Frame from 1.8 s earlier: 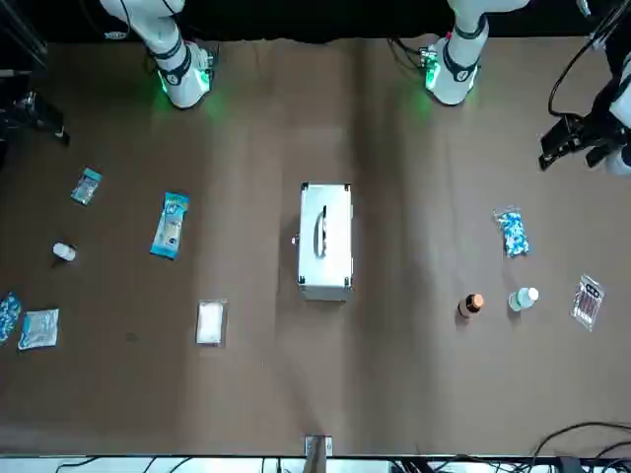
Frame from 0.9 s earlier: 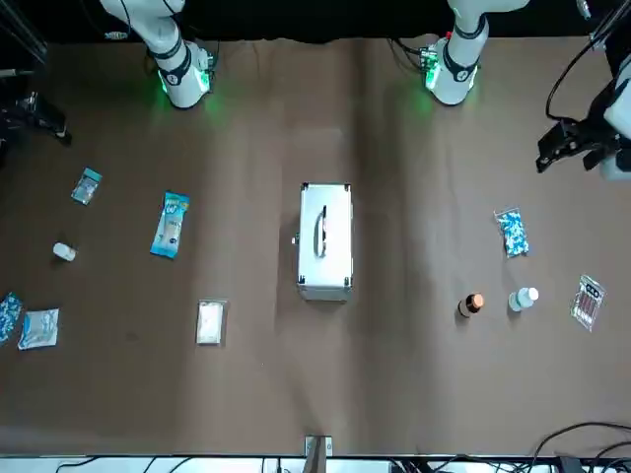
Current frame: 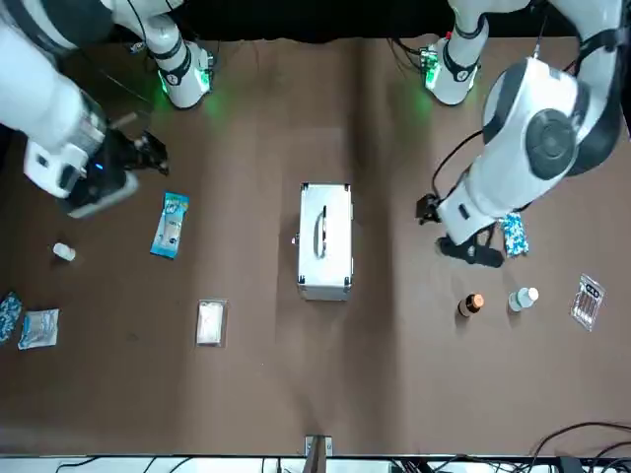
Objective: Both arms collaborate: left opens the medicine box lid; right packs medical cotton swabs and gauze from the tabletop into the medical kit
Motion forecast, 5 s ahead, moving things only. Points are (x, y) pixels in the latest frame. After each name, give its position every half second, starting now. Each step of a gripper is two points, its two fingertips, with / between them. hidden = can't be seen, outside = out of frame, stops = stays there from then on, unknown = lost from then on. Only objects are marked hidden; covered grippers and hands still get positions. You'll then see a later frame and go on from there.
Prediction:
left gripper: (168, 174)/(165, 161) (205, 197)/(207, 180) (218, 219)/(223, 186) (228, 250)/(235, 205) (250, 257)/(254, 213) (275, 259)/(275, 218) (293, 251)/(290, 216) (298, 245)/(296, 218) (298, 242)/(298, 228) (299, 241)/(298, 233) (299, 241)/(299, 234)
right gripper: (420, 225)/(418, 213) (361, 233)/(360, 221) (335, 233)/(335, 220) (320, 236)/(319, 223) (317, 236)/(316, 224) (317, 236)/(317, 225) (318, 236)/(318, 225) (319, 234)/(319, 227) (320, 234)/(320, 228) (325, 229)/(325, 223) (337, 223)/(337, 217)

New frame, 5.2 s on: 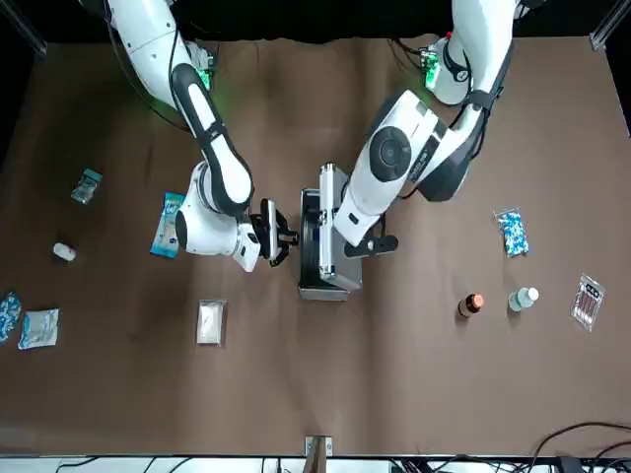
left gripper: (299, 241)/(299, 234) (299, 241)/(299, 234) (299, 241)/(299, 234) (299, 241)/(299, 234) (299, 241)/(299, 234) (299, 243)/(299, 231) (295, 250)/(293, 221) (276, 260)/(272, 218) (231, 271)/(231, 223) (182, 268)/(193, 222) (133, 262)/(154, 221)
right gripper: (344, 221)/(344, 215) (357, 219)/(357, 213) (363, 221)/(363, 215) (370, 227)/(370, 221) (385, 239)/(385, 233) (406, 256)/(406, 242) (453, 257)/(452, 241) (498, 238)/(496, 222) (536, 213)/(534, 200) (542, 208)/(540, 195) (543, 206)/(541, 193)

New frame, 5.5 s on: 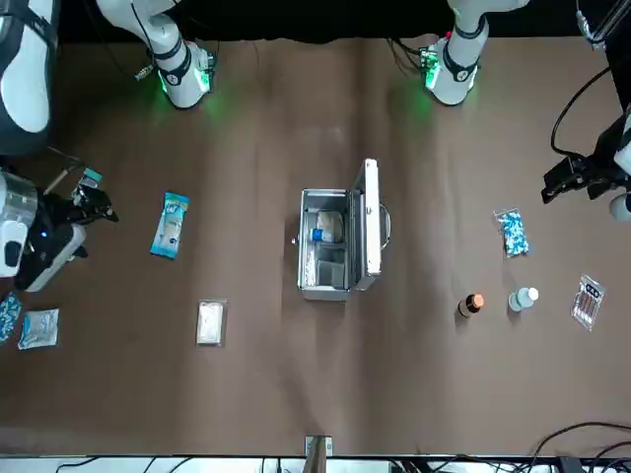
long blue cotton swab packet: (170, 226) (170, 226) (170, 226) (170, 226) (170, 226) (170, 226) (170, 226) (170, 226) (171, 225) (174, 222) (191, 238)
left gripper: (87, 256)/(118, 220) (73, 227)/(105, 206) (80, 160)/(76, 149) (96, 188)/(94, 175) (122, 218)/(121, 207) (154, 235)/(154, 223) (171, 233)/(171, 224) (179, 229)/(179, 220) (182, 227)/(182, 220) (183, 225)/(183, 220) (199, 240)/(199, 235)
right gripper: (544, 204)/(542, 191) (544, 206)/(542, 193) (544, 206)/(542, 193) (546, 206)/(544, 194) (546, 206)/(544, 194) (546, 207)/(544, 195) (544, 210)/(542, 197) (543, 214)/(541, 201) (538, 216)/(535, 203) stops

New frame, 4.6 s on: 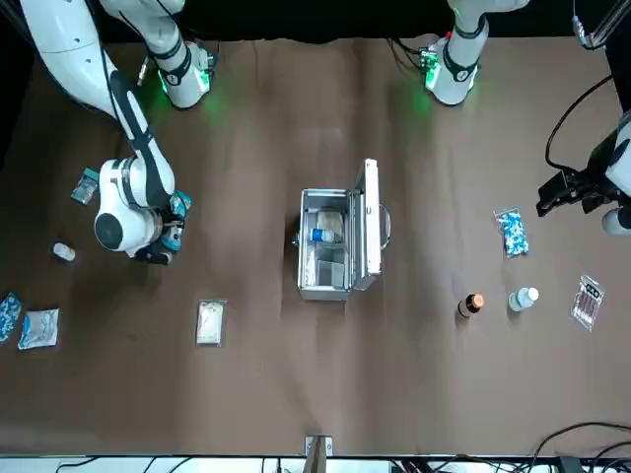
long blue cotton swab packet: (175, 222) (197, 240) (255, 236) (294, 234) (308, 235) (315, 242) (323, 249) (327, 252) stops
left gripper: (183, 225)/(183, 220) (206, 242)/(206, 237) (266, 232)/(266, 227) (303, 228)/(303, 223) (314, 232)/(314, 226) (311, 243)/(311, 235) (309, 254)/(309, 244) (284, 277)/(285, 264) (234, 314)/(235, 299) (221, 326)/(221, 311) (220, 327)/(220, 312)

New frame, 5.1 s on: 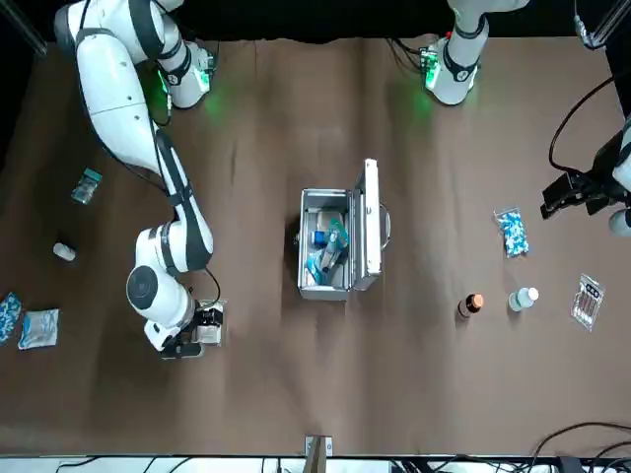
white gauze in clear packet: (211, 323) (211, 323) (211, 323) (213, 322) (248, 296) (283, 270) (320, 244) (330, 240) (329, 249) (329, 261) (329, 267)
left gripper: (221, 326)/(221, 312) (223, 323)/(223, 313) (224, 321)/(224, 314) (224, 319)/(224, 314) (259, 293)/(259, 288) (294, 267)/(294, 262) (332, 236)/(332, 231) (341, 232)/(341, 224) (322, 244)/(322, 234) (289, 262)/(289, 251) (234, 249)/(233, 236)

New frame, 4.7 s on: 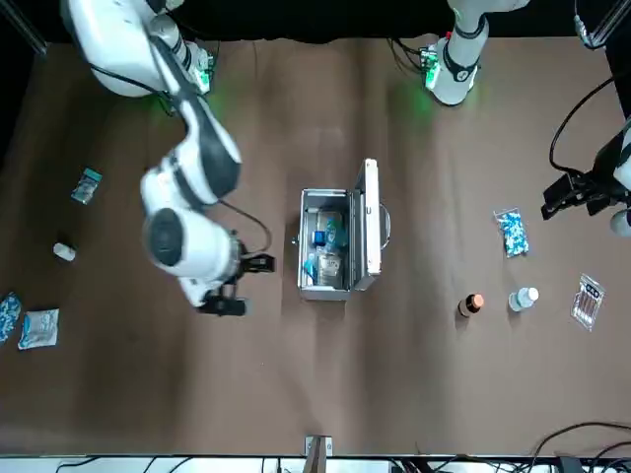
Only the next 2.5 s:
left gripper: (273, 271)/(273, 258) (200, 230)/(199, 218) (128, 188)/(125, 177) (75, 159)/(71, 149) (72, 183)/(70, 173) (65, 180)/(63, 170)

